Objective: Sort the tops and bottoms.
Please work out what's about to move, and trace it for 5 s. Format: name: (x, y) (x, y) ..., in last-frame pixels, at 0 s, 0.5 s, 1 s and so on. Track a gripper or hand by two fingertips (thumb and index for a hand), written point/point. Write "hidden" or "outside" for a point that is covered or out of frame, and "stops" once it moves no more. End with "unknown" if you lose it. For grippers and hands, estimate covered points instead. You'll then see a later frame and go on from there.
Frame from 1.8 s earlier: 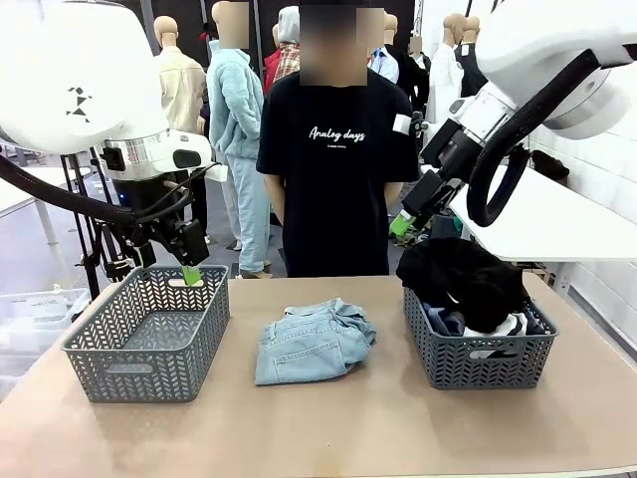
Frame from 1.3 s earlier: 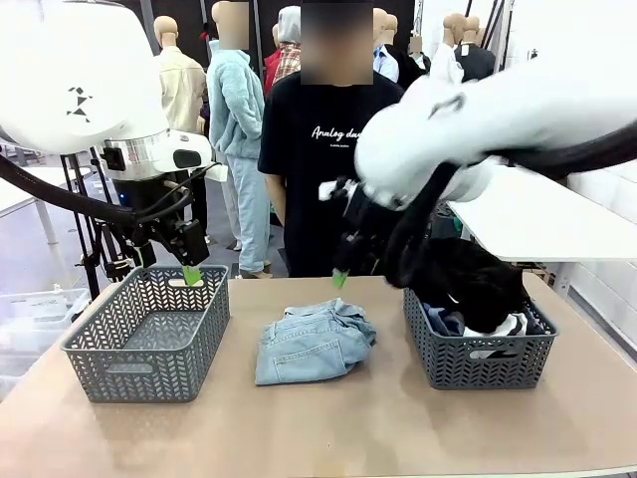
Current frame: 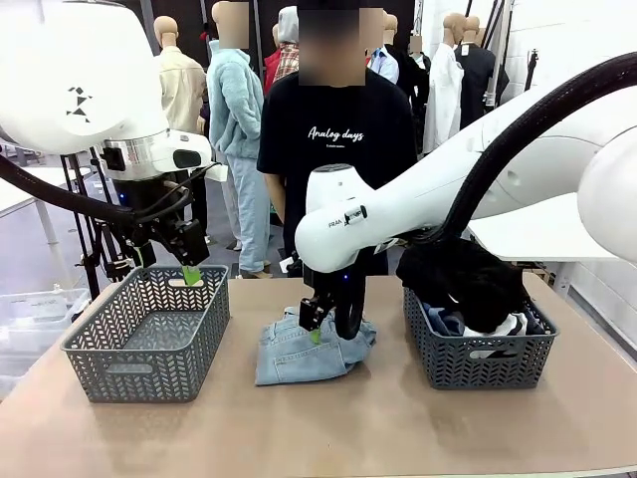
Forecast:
light blue denim shorts: (315, 343) (315, 344) (315, 344) (317, 333) (326, 278) (336, 224) (340, 216) stops
hand on the right: outside outside outside outside outside outside outside outside outside (446, 202)/(456, 216) (460, 144)/(470, 165)
robot's right gripper: (342, 324)/(314, 342) (344, 333)/(322, 348) (337, 340)/(329, 345) (329, 331)/(324, 334) (335, 202)/(330, 203) (344, 145)/(338, 147) (344, 153)/(338, 156) stops

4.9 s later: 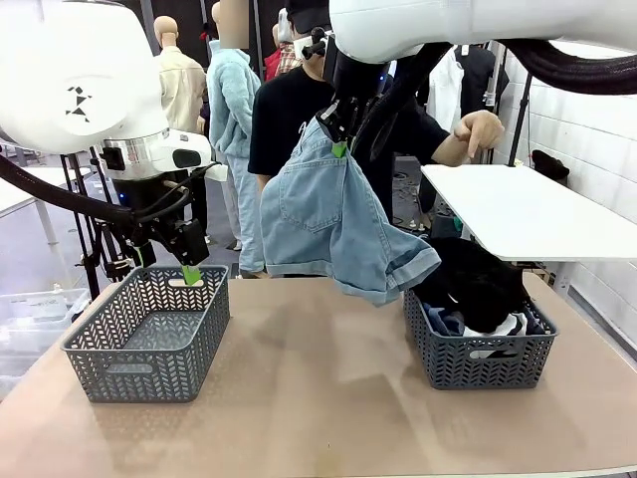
light blue denim shorts: (338, 218) (338, 218) (338, 218) (412, 179) (460, 214) (473, 248) (469, 263) (465, 285) (465, 295) (465, 292) (466, 289)
hand on the left: outside outside outside (293, 264)/(291, 269) (296, 262)/(294, 267) (300, 261)/(296, 266) (304, 263)/(300, 268) (309, 264)/(306, 269) stops
hand on the right: (460, 138)/(471, 158) (459, 166)/(468, 193) (461, 162)/(470, 189) (476, 162)/(483, 184) (457, 192)/(464, 209) (425, 238)/(430, 251) (418, 257)/(422, 267) stops
robot's right gripper: (344, 153)/(338, 155) (344, 153)/(338, 155) (344, 152)/(338, 155) (418, 88)/(412, 90) (484, 146)/(477, 148) (490, 187)/(484, 188) (476, 218)/(470, 220) (452, 268)/(447, 269) (454, 293)/(449, 294) (467, 271)/(459, 272) (486, 244)/(457, 249)

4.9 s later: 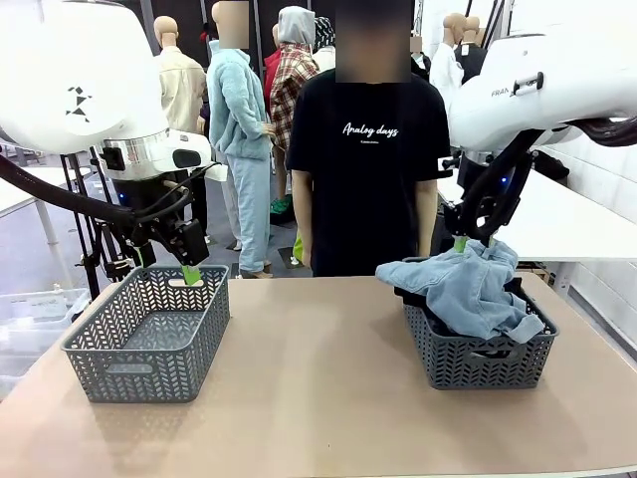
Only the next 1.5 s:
robot's right gripper: (484, 247)/(458, 251) (492, 236)/(451, 244) stops

